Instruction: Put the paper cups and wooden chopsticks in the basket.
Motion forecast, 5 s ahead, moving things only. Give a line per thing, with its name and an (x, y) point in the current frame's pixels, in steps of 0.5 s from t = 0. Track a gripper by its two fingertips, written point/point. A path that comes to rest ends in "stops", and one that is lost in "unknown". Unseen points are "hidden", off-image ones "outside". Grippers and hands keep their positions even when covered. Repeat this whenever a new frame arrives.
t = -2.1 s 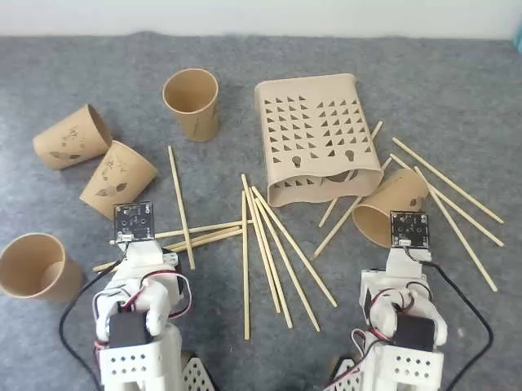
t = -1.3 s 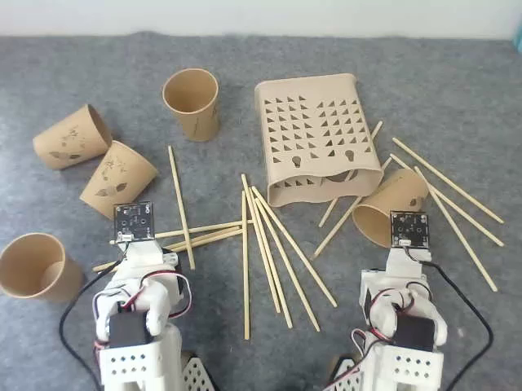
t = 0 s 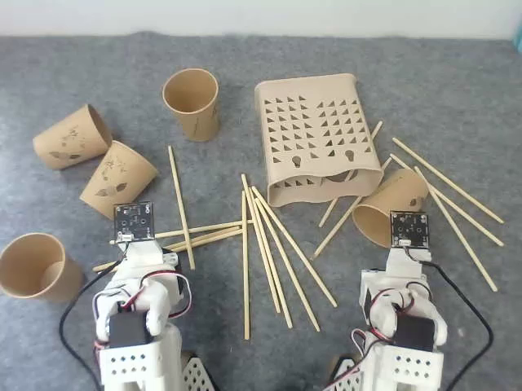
beige plastic basket: (316, 138) (316, 138) (316, 138) (316, 138) (316, 138) (316, 138) (316, 138) (318, 141) (327, 142) (324, 122) (319, 105)
brown paper cup: (391, 209) (391, 209) (391, 209) (391, 209) (391, 209) (391, 209) (391, 209) (393, 210) (386, 206) (383, 204) (382, 203)
left gripper: (155, 262)/(166, 259) (140, 243)/(157, 235) (172, 224)/(196, 216) (204, 205)/(234, 197) (231, 196)/(269, 189) (251, 200)/(299, 195) (256, 197)/(298, 195) (260, 191)/(275, 191) (262, 164)/(273, 164) (258, 121)/(269, 121) (256, 93)/(265, 91)
right gripper: (385, 270)/(395, 270) (421, 265)/(431, 267) (425, 256)/(434, 260) (428, 247)/(438, 253) (431, 240)/(441, 248) stops

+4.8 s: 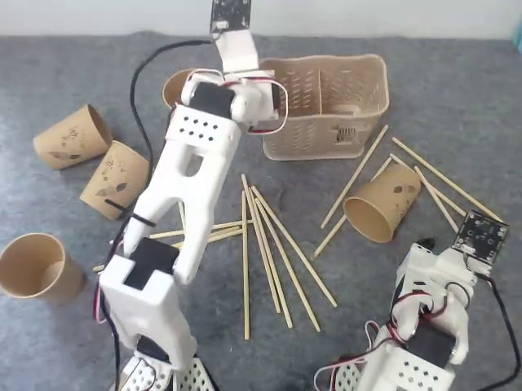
beige plastic basket: (321, 108) (316, 102) (315, 107) (303, 114) (286, 120) (285, 120) (285, 119) (291, 115) (295, 108) (309, 110) (295, 116)
left gripper: (255, 95)/(265, 94) (256, 90)/(266, 88) (250, 91)/(260, 90) (237, 92)/(247, 91) (221, 91)/(242, 90) (219, 90)/(266, 86) (220, 88)/(263, 85) (228, 89)/(237, 87) (232, 91)/(242, 89) (245, 90)/(255, 90) (231, 90)/(241, 90)

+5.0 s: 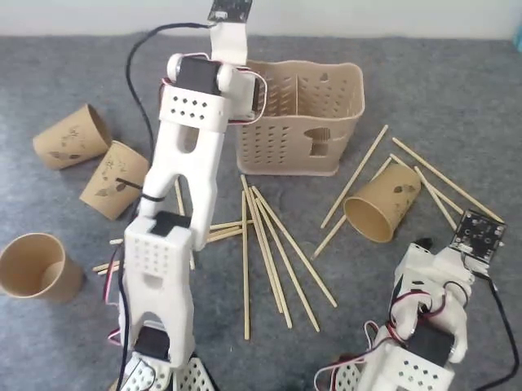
beige plastic basket: (295, 116) (284, 123) (300, 122) (313, 120) (296, 127) (285, 127) stops
left gripper: (231, 90)/(241, 90) (220, 93)/(230, 93) (237, 89)/(247, 88) (249, 89)/(259, 88) (230, 92)/(240, 92) (218, 94)/(232, 93) (184, 81)/(244, 77) (173, 84)/(238, 79) (170, 92)/(228, 86) (166, 99)/(217, 93) (172, 102)/(200, 100)

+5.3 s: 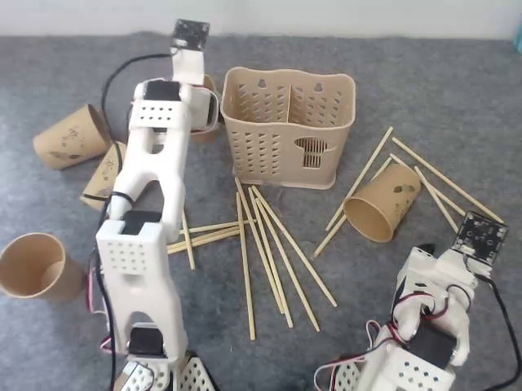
brown paper cup: (192, 106) (170, 80) (148, 54) (179, 59) (209, 63) (235, 72) (257, 90) (261, 104) (261, 105) (261, 105) hidden
left gripper: (176, 103)/(189, 103) (164, 83)/(176, 84) (152, 64)/(163, 64) (180, 72)/(192, 73) (209, 80)/(221, 82) (234, 87)/(246, 90) (252, 93)/(281, 103) (191, 94)/(273, 98) (189, 100)/(272, 100) (236, 101)/(308, 106) (253, 99)/(294, 103)

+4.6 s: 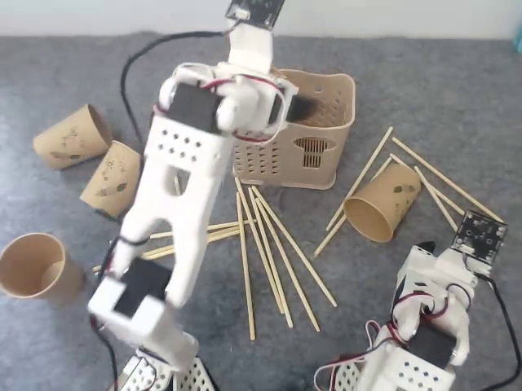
brown paper cup: (261, 105) hidden hidden (266, 62) (291, 74) (304, 93) (315, 109) stops
left gripper: (246, 101)/(316, 107) (254, 98)/(288, 103) (258, 87)/(270, 90) (268, 77)/(280, 80) (288, 86)/(309, 92) (294, 93)/(341, 104) (284, 109)/(351, 120) (212, 155)/(272, 152) (140, 200)/(194, 183) (100, 231)/(150, 205) (108, 236)/(156, 210)
right gripper: (432, 242)/(440, 249) (432, 242)/(440, 249) (432, 242)/(440, 249) (432, 242)/(440, 249) (432, 242)/(440, 249) (432, 242)/(440, 249) (429, 242)/(438, 249) (415, 241)/(425, 246) (400, 241)/(412, 243) (385, 234)/(399, 232) (369, 220)/(389, 213)

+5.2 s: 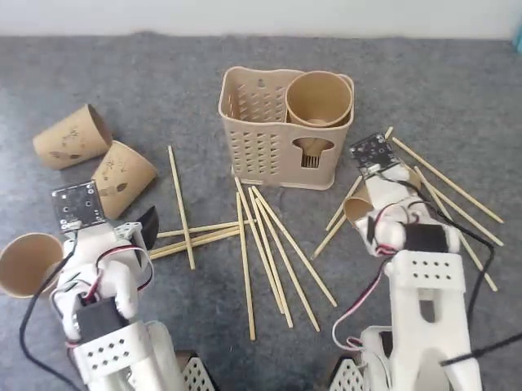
brown paper cup: (382, 203) (386, 197) (390, 191) (393, 176) (404, 137) (379, 74) (310, 61) (307, 83) (316, 90) (317, 103) (317, 103)
left gripper: (108, 235)/(155, 206) (108, 235)/(155, 206) (108, 235)/(155, 207) (108, 235)/(156, 208) (108, 235)/(156, 209) (109, 236)/(156, 210) (109, 237)/(157, 212) (109, 237)/(157, 212) (109, 237)/(157, 212) (78, 233)/(122, 200) (51, 244)/(90, 209)
right gripper: (369, 218)/(390, 211) (380, 212)/(395, 207) (391, 206)/(400, 203) (406, 184)/(415, 182) (428, 145)/(437, 145) (405, 93)/(415, 97) (343, 78)/(352, 82) (332, 93)/(342, 96) (336, 95)/(349, 98) (385, 137)/(416, 132) (393, 194)/(420, 192)

